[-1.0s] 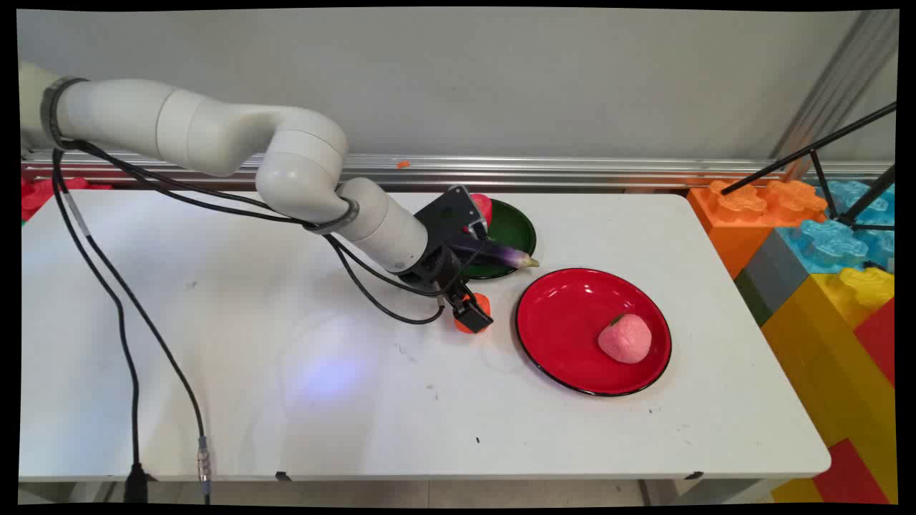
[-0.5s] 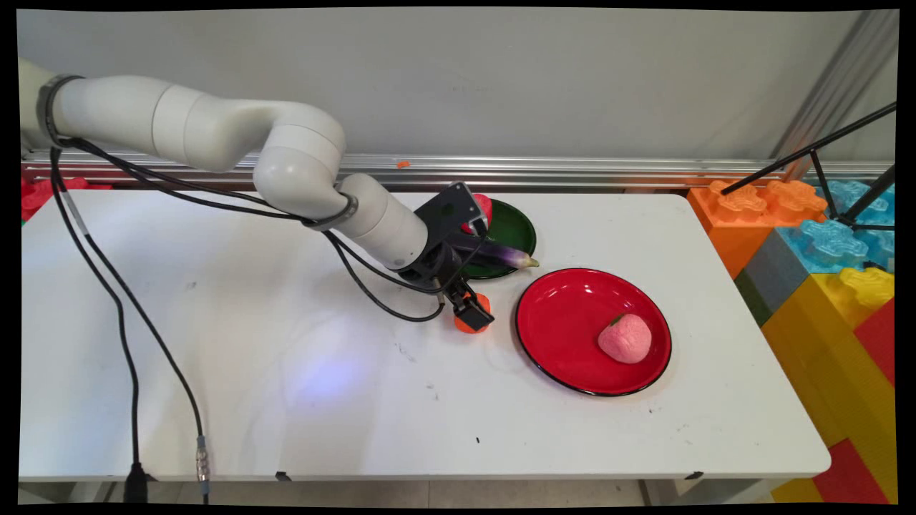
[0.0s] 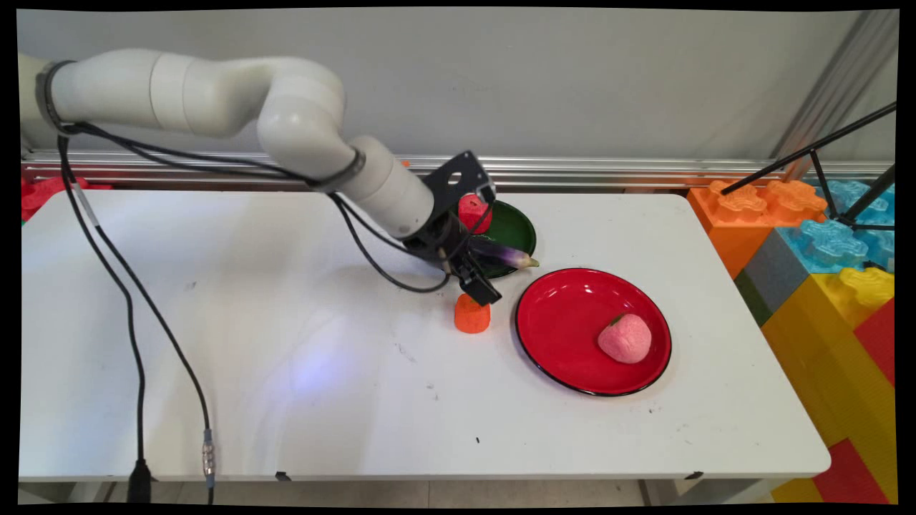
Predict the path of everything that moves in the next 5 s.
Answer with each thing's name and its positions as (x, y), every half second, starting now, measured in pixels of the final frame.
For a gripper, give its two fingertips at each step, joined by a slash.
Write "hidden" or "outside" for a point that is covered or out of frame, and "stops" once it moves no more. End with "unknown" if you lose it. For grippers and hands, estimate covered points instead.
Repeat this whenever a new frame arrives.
purple eggplant: (485, 253) (485, 253) (485, 253) (485, 253) (485, 253) (485, 253) (485, 253) (485, 252) (485, 248) (493, 234) (506, 212)
black robot gripper: (488, 302)/(482, 269) (467, 268)/(472, 240) (453, 248)/(465, 222) (457, 251)/(471, 225) (461, 255)/(475, 229) (461, 261)/(475, 236) (462, 264)/(476, 239) (464, 264)/(475, 241) (467, 256)/(471, 242) (476, 243)/(479, 229) (489, 221)/(491, 207)

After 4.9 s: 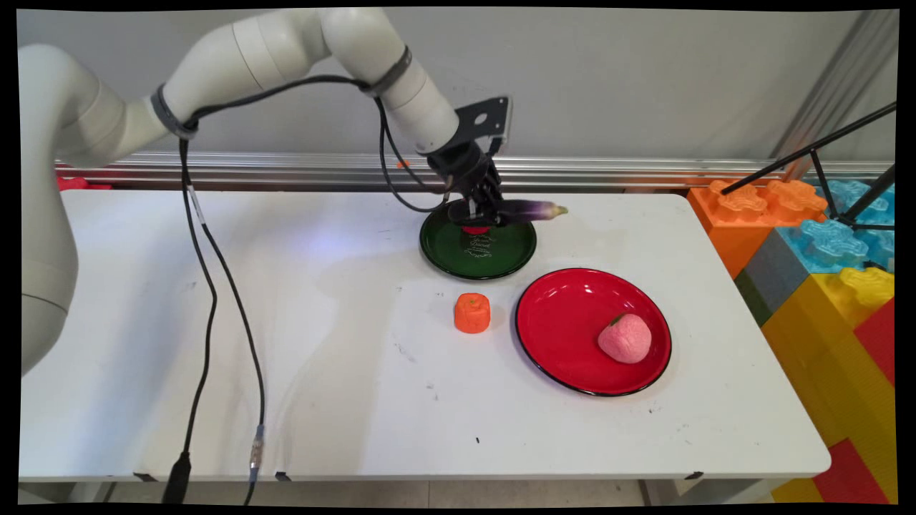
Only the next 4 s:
purple eggplant: (505, 212) (511, 216) (512, 258) (509, 304) (475, 336) (446, 368) (439, 388) (442, 395) (447, 395)
black robot gripper: (488, 220)/(491, 206) (493, 228)/(492, 213) (498, 271)/(495, 253) (497, 318)/(492, 298) (467, 352)/(461, 331) (436, 385)/(430, 363) (427, 405)/(422, 383) (427, 414)/(423, 390) (432, 415)/(428, 389)

